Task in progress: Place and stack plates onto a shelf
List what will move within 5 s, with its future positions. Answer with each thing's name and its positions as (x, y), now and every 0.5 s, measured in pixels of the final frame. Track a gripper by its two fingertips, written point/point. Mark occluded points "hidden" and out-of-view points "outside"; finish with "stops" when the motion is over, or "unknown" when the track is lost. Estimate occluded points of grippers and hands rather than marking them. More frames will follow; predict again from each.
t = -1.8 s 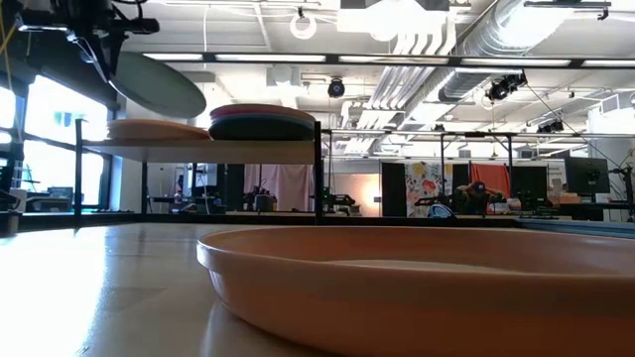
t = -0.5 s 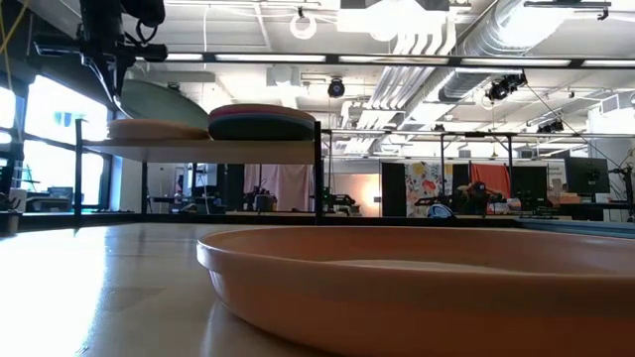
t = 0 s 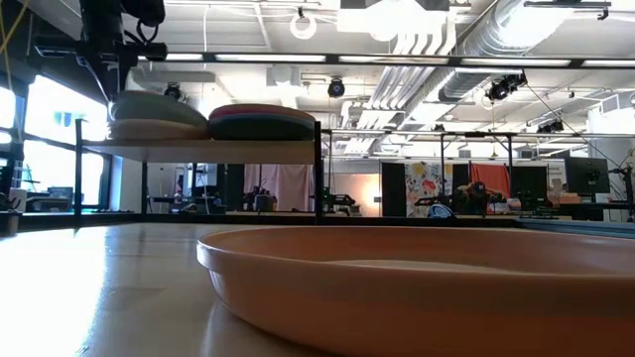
pale green plate: (160, 112) (159, 124) stops
robot's left gripper: (112, 101)/(120, 101) (113, 100)/(125, 99) (97, 104)/(109, 105) (98, 113)/(110, 114) (98, 117)/(110, 119) (131, 100)/(140, 98) (147, 59)/(153, 53) (164, 24)/(167, 13) (160, 15)/(162, 3) (162, 18)/(162, 6) (167, 27)/(167, 16)
robot's right gripper: outside outside outside outside outside outside (352, 5)/(354, 24) (351, 104)/(349, 113) (360, 190)/(352, 191) (365, 233)/(356, 230) (362, 253)/(354, 248)

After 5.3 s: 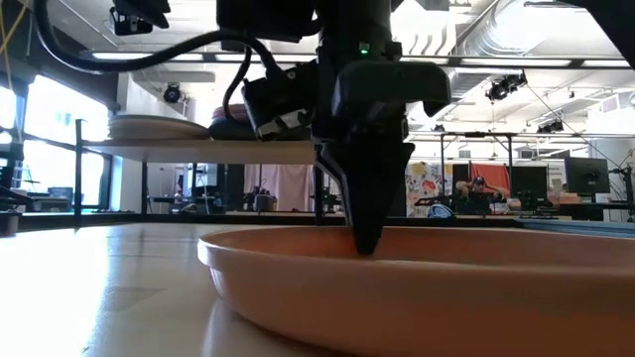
orange plate: (439, 284) (437, 260) (356, 176) (293, 110) (281, 102) (279, 101) (278, 94) (272, 71) (239, 68) (206, 62) (178, 77)
robot's left gripper: (166, 27)/(167, 16) (167, 28)/(167, 16) (172, 40)/(176, 31) (182, 61)/(189, 53) (219, 75)/(226, 68) (226, 91)/(234, 84) (235, 88)/(238, 85) (232, 89)/(232, 89) (201, 88)/(201, 88) (167, 74)/(167, 74) (134, 76)/(134, 76)
robot's right gripper: (366, 250)/(364, 250) (385, 219)/(385, 219) (359, 141)/(359, 141) (329, 97)/(329, 97) (327, 98)/(327, 98) (325, 97)/(325, 97) (321, 96)/(321, 96) (318, 94)/(318, 94) (305, 87)/(314, 97) stops

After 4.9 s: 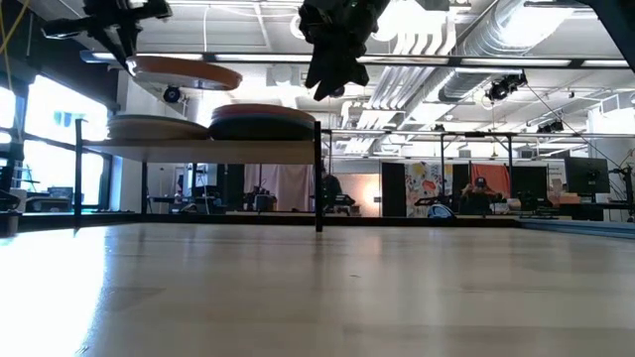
orange plate: (184, 72) (159, 93) (155, 109) (160, 115) (160, 122) stops
robot's left gripper: (136, 75)/(137, 75) (108, 84)/(108, 84) (104, 99)/(104, 99) (111, 106)/(112, 106) (110, 108)/(123, 109) (115, 108)/(127, 109) (107, 108)/(120, 108) (110, 116)/(121, 116) (118, 86)/(127, 85) (125, 41)/(130, 36) (129, 25)/(129, 16)
robot's right gripper: (308, 88)/(315, 98) (315, 90)/(320, 100) (313, 83)/(318, 94) (313, 83)/(318, 94) (313, 83)/(318, 94) (313, 83)/(318, 94) (310, 80)/(315, 91) (308, 78)/(314, 90) (311, 80)/(317, 91) (320, 55)/(324, 67) (325, 35)/(330, 46)

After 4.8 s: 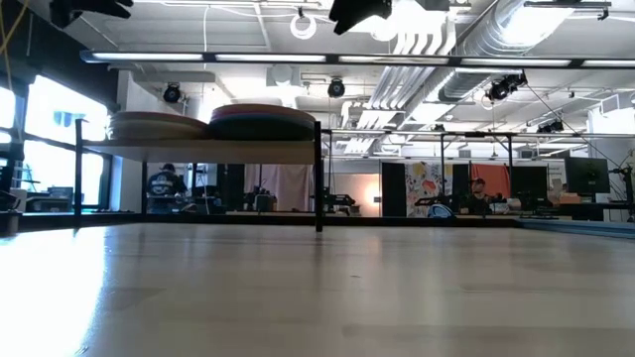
robot's left gripper: (133, 18)/(135, 10) (134, 37)/(132, 29) (157, 60)/(156, 53) (171, 92)/(171, 88) (171, 94)/(172, 89) (172, 87)/(172, 80) (172, 88)/(171, 80) (172, 88)/(171, 80) (171, 77)/(169, 68) (152, 46)/(144, 34) (142, 36)/(132, 23)
robot's right gripper: (331, 21)/(335, 33) (322, 36)/(326, 50) (348, 41)/(352, 56) (372, 78)/(375, 91) (394, 117)/(394, 129) (422, 167)/(420, 175) (440, 190)/(437, 196) (439, 191)/(437, 198) (438, 189)/(437, 196) (441, 120)/(438, 130) (467, 34)/(460, 49)

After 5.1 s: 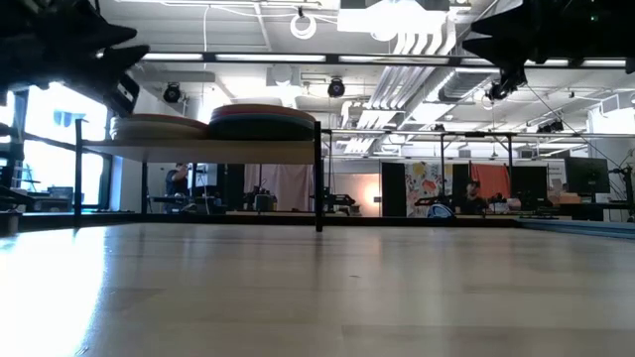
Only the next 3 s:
robot's left gripper: (145, 45)/(135, 32) (148, 64)/(138, 53) stops
robot's right gripper: (469, 30)/(462, 44) (473, 24)/(466, 39) (480, 84)/(472, 96) (483, 119)/(478, 129) stops

